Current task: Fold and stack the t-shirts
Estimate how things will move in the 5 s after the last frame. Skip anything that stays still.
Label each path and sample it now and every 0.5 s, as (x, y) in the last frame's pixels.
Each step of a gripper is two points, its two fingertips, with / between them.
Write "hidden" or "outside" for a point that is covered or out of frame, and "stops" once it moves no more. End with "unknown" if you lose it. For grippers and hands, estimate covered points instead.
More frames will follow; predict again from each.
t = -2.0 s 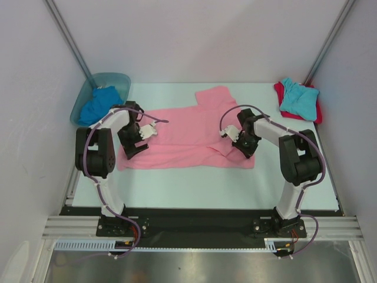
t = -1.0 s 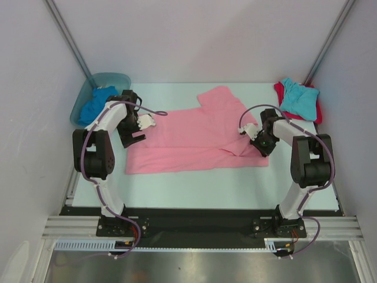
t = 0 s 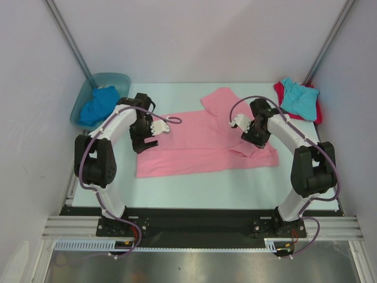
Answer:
robot's left gripper: (136, 136)/(139, 153) (138, 159)/(138, 159) (141, 161)/(141, 161) (143, 161)/(143, 161) (145, 162)/(145, 162) (148, 166)/(148, 166) (145, 167)/(145, 167) (143, 168)/(143, 168) (143, 168)/(143, 168) (142, 166)/(142, 166) (141, 133)/(146, 150)
robot's right gripper: (259, 147)/(262, 140) (264, 156)/(266, 152) (268, 156)/(268, 156) (268, 165)/(268, 165) (268, 165)/(268, 165) (270, 166)/(270, 166) (271, 166)/(271, 166) (273, 166)/(273, 166) (274, 166)/(274, 166) (264, 161)/(267, 155) (248, 150)/(249, 148)

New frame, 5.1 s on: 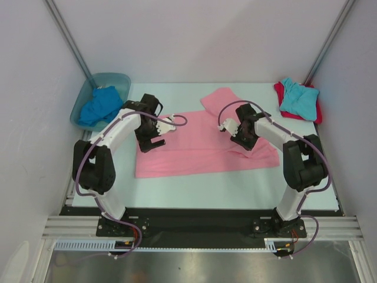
robot's left gripper: (141, 135)/(146, 152) (139, 139)/(146, 155) (139, 139)/(146, 155) (139, 139)/(146, 155) (140, 138)/(146, 155) (140, 138)/(147, 155) (140, 139)/(147, 155) (141, 140)/(148, 156) (149, 153)/(149, 153) (151, 152)/(151, 152) (151, 158)/(151, 158)
robot's right gripper: (247, 149)/(248, 147) (241, 149)/(243, 144) (242, 156)/(245, 150) (243, 152)/(243, 152) (240, 145)/(240, 145) (235, 141)/(235, 141) (230, 140)/(231, 137) (226, 120)/(232, 111) (244, 109)/(244, 109) (242, 114)/(242, 114) (244, 114)/(244, 114)

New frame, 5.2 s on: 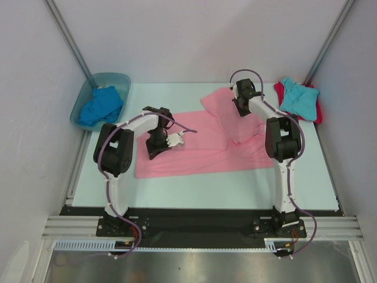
robot's left gripper: (152, 159)/(152, 159) (153, 160)/(153, 160) (153, 160)/(153, 160) (153, 160)/(153, 160) (153, 162)/(153, 162) (151, 164)/(151, 164) (151, 164)/(151, 164) (147, 147)/(153, 163) (144, 146)/(151, 162) stops
robot's right gripper: (245, 114)/(245, 114) (245, 115)/(245, 115) (243, 115)/(243, 115) (249, 112)/(249, 112) (253, 110)/(253, 110) (254, 108)/(254, 108) (245, 107)/(254, 102) (250, 136)/(255, 131) (244, 135)/(249, 129) (237, 140)/(241, 133) (236, 143)/(239, 136)

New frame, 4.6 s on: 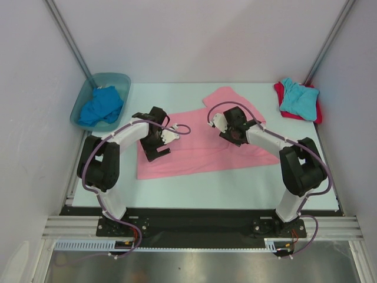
robot's right gripper: (237, 141)/(240, 134) (236, 143)/(239, 137) (237, 139)/(237, 139) (234, 137)/(234, 137) (230, 137)/(231, 136) (233, 126)/(235, 122) (255, 128)/(258, 126) (263, 132)/(267, 131) (266, 130)/(270, 130) (262, 129)/(266, 129) (262, 130)/(267, 130)

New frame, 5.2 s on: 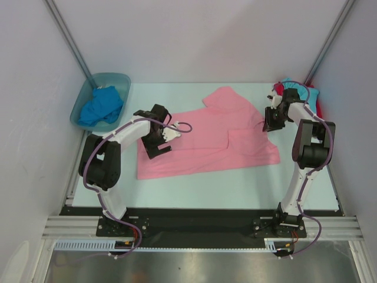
robot's right gripper: (263, 130)/(267, 130) (264, 131)/(265, 131) (264, 132)/(267, 132) (265, 132)/(265, 132) (262, 131)/(262, 131) (261, 129)/(261, 129) (261, 125)/(261, 125) (258, 123)/(262, 122) (254, 122)/(262, 120) (239, 118)/(245, 115) (229, 129)/(234, 126)

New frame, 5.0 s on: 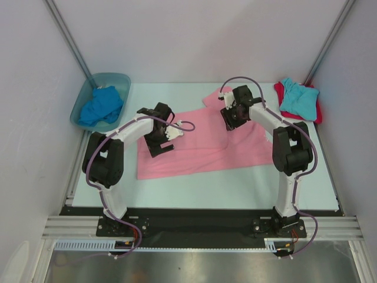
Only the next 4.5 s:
robot's right gripper: (228, 129)/(233, 126) (228, 135)/(233, 132) (228, 136)/(233, 132) (226, 132)/(231, 129) (227, 133)/(230, 131) (228, 132)/(228, 132) (226, 131)/(226, 131) (226, 130)/(226, 130) stops

